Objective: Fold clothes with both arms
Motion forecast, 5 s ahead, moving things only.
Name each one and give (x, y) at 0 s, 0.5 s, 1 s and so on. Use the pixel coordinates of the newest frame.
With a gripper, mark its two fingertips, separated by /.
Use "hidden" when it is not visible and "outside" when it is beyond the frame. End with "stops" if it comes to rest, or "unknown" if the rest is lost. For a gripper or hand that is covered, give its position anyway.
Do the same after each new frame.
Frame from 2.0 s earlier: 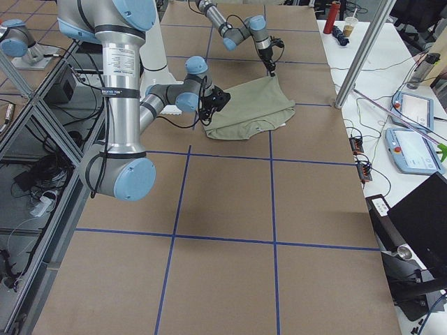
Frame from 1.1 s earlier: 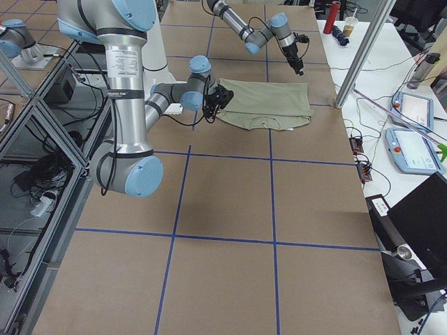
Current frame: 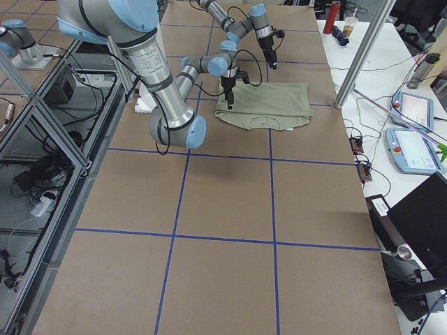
robot's right gripper: (227, 101)/(230, 109) (223, 105)/(227, 113) (220, 114)/(226, 121) (214, 120)/(219, 128) (226, 108)/(231, 117) (235, 105)/(238, 114) (237, 110)/(238, 114) (238, 112)/(238, 112) (233, 116)/(233, 116) (235, 113)/(236, 121) (244, 104)/(242, 115)

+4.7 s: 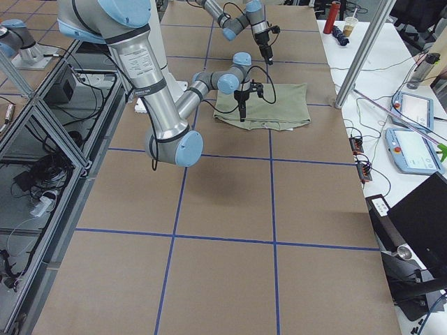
robot's left gripper: (268, 65)/(271, 66) (268, 65)/(271, 65) (268, 64)/(271, 65) (268, 65)/(270, 65) (268, 64)/(271, 65) (268, 64)/(271, 64) (262, 65)/(266, 66) (235, 74)/(239, 74) (226, 79)/(230, 80) (222, 81)/(226, 83) (219, 83)/(222, 84)
robot's right gripper: (239, 111)/(241, 121) (243, 101)/(238, 112) (232, 103)/(222, 113) (225, 111)/(215, 119) (224, 115)/(217, 119) (224, 117)/(223, 117) (224, 112)/(223, 113) stops

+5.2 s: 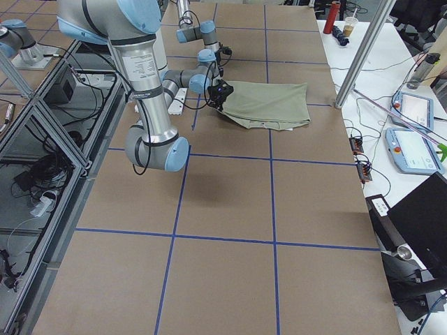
olive green shirt: (264, 105) (263, 103) (252, 101) (240, 97) (243, 99) (249, 100) (254, 102) stops
robot's left gripper: (219, 84)/(220, 85) (219, 81)/(219, 81) (211, 70)/(211, 70) (201, 62)/(201, 62) (223, 56)/(223, 56) (251, 61)/(251, 61) (266, 71)/(266, 71) (288, 73)/(290, 74) (288, 67)/(291, 69) (275, 53)/(274, 55) (267, 34)/(265, 37)
robot's right gripper: (221, 111)/(221, 111) (221, 110)/(220, 111) (210, 102)/(209, 102) (200, 94)/(199, 95) (221, 92)/(220, 92) (245, 99)/(245, 100) (260, 108)/(259, 109) (282, 116)/(278, 121) (293, 122)/(285, 135) (288, 145)/(285, 161) (281, 179)/(280, 198)

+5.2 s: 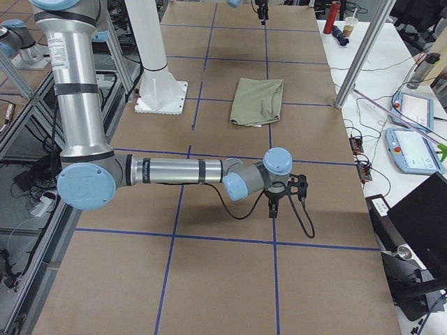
robot's left gripper: (266, 22)/(263, 27) (259, 9)/(255, 15) (255, 6)/(252, 11) outside/(252, 3) outside stops
robot's right gripper: (273, 192)/(272, 214) (252, 216)/(252, 240) (242, 216)/(241, 239) (241, 210)/(241, 234) (242, 212)/(242, 235) (241, 208)/(241, 231) (239, 209)/(238, 233) (239, 210)/(239, 234) (242, 206)/(241, 230) stops

